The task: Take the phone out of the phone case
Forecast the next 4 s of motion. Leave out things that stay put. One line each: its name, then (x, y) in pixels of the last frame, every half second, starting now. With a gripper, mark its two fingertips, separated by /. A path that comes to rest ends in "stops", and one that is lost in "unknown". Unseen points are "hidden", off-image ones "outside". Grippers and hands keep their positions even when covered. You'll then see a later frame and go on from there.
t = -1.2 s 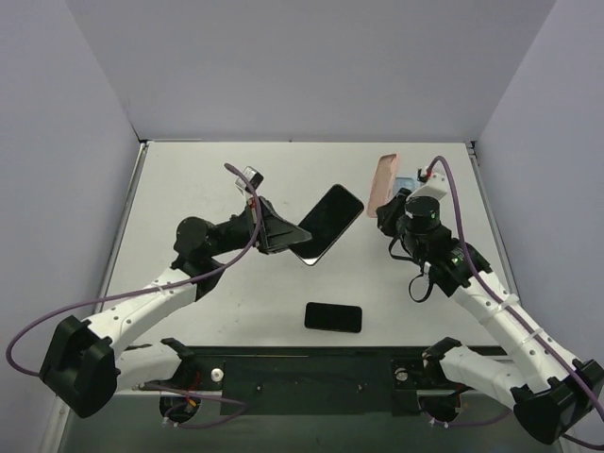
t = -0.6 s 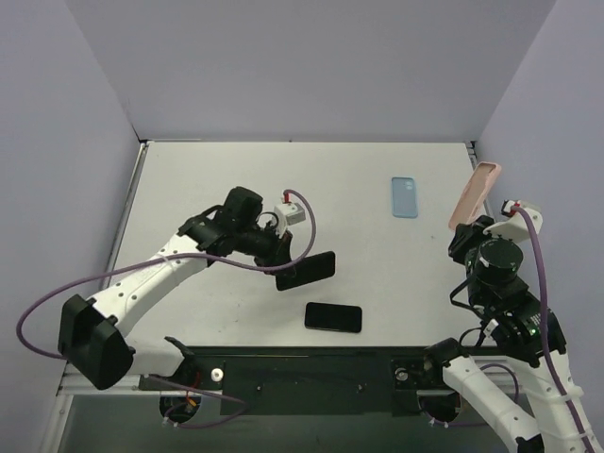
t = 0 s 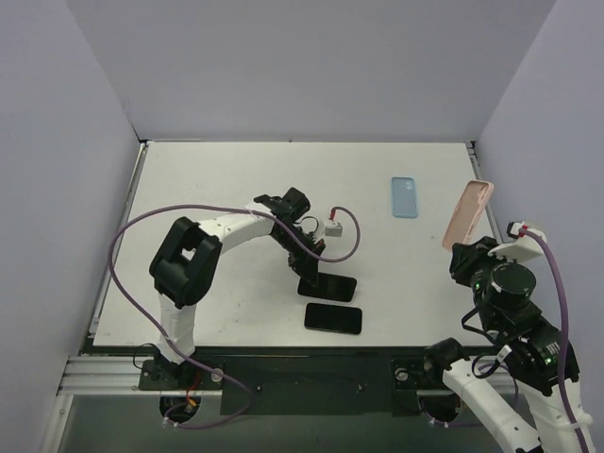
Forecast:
pink phone case: (467, 216) (467, 218) (464, 220) (463, 224) (436, 221) (383, 203) (371, 192) (373, 193) (374, 197)
robot's left gripper: (317, 283)/(317, 284) (324, 284)/(324, 285) (324, 289)/(325, 290) (320, 283)/(323, 287) (299, 236)/(311, 248) (266, 200)/(287, 215) (259, 191)/(281, 205) (258, 189)/(281, 203) (251, 190)/(274, 202)
robot's right gripper: (456, 244)/(462, 246) (456, 247)/(462, 249) (454, 247)/(459, 249) (453, 251)/(459, 253) (438, 249)/(443, 251) (379, 217)/(383, 219) (376, 200)/(378, 202) (380, 213)/(392, 221) (392, 222)/(426, 228)

